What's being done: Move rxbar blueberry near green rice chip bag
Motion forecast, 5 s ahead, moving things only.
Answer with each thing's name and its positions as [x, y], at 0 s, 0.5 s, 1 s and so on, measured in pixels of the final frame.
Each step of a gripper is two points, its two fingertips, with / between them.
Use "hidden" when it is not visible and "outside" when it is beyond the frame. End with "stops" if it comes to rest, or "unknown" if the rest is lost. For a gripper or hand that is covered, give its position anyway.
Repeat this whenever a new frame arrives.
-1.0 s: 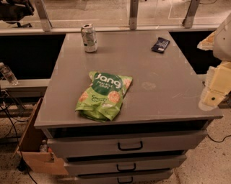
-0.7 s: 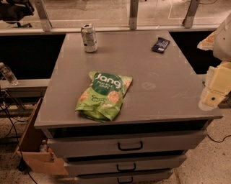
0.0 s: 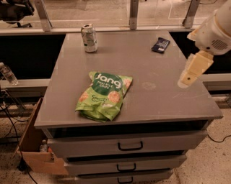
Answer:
dark blue rxbar blueberry bar: [161, 45] [161, 45] [161, 45] [161, 45] [161, 45] [161, 45] [161, 45] [160, 45] [158, 44] [162, 43] [166, 40]
robot gripper with yellow fingers: [182, 86]/[182, 79] [168, 70]/[168, 65] [154, 54]/[155, 50] [151, 50]/[152, 47] [147, 47]/[148, 43] [144, 45]/[147, 41] [144, 45]/[150, 40] [148, 45]/[154, 40] [151, 45]/[156, 41] [158, 42]/[160, 40] [162, 37]/[164, 35]

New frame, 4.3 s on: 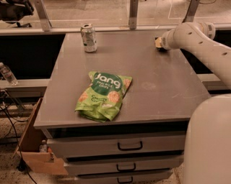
dark blue rxbar blueberry bar: [161, 44] [165, 41] [168, 38] [169, 38] [167, 41] [166, 42] [160, 51] [152, 63] [145, 72] [140, 79] [140, 88]
robot gripper with yellow fingers: [156, 43]/[159, 41] [160, 39]/[163, 37] [165, 34]/[166, 32] [167, 33]/[168, 31] [164, 36]/[166, 34] [162, 36]/[164, 34] [157, 44]/[159, 42] [150, 56]/[151, 53] [143, 65]/[144, 63] [137, 73]/[139, 70] [131, 77]/[133, 73]

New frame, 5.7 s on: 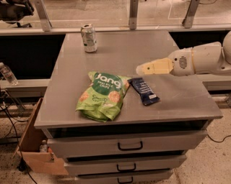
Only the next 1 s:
robot gripper with yellow fingers: [137, 72]/[139, 67] [159, 50]/[160, 47] [180, 28]/[180, 26]

